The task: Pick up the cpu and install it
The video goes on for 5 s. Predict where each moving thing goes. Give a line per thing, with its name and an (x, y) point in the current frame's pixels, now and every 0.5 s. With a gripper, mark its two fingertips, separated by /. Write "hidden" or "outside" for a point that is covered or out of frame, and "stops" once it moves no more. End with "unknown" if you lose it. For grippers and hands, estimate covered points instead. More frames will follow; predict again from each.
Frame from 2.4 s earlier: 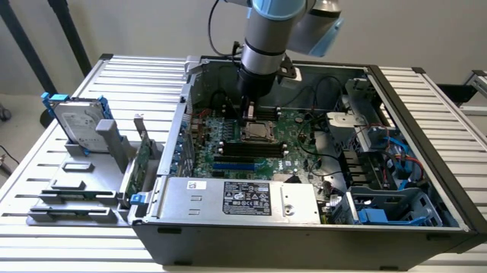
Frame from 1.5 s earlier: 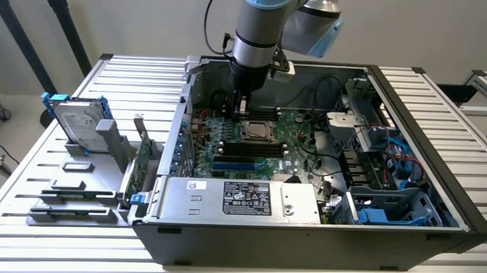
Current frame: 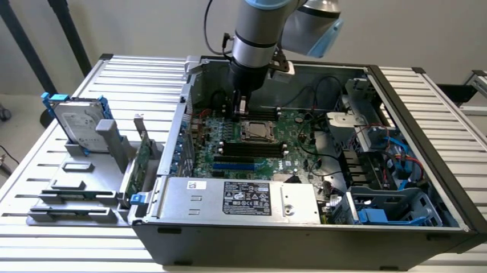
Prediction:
gripper: (235, 122)/(235, 122) (233, 121)/(233, 120) (233, 119)/(233, 119) (233, 119)/(233, 118) (231, 119)/(231, 118) (229, 119)/(229, 119) (227, 117)/(228, 117) (227, 115)/(227, 114) (227, 113)/(228, 113) stops

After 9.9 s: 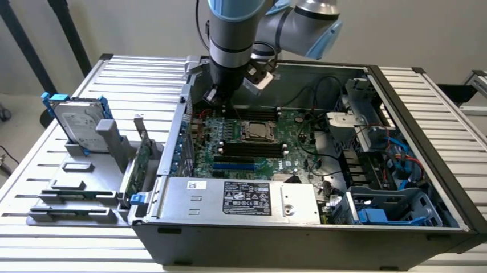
metal CPU socket lever: (237, 114) (239, 113) (243, 113) (247, 112) (250, 113) stops
gripper: (226, 106)/(226, 105) (229, 104)/(229, 104) (235, 103)/(235, 103) (242, 103)/(242, 103) (248, 103)/(248, 103) (249, 106)/(249, 105) (249, 109)/(249, 109) (248, 111)/(249, 111) (247, 113)/(247, 113) (246, 115)/(246, 115) (245, 116)/(245, 116)

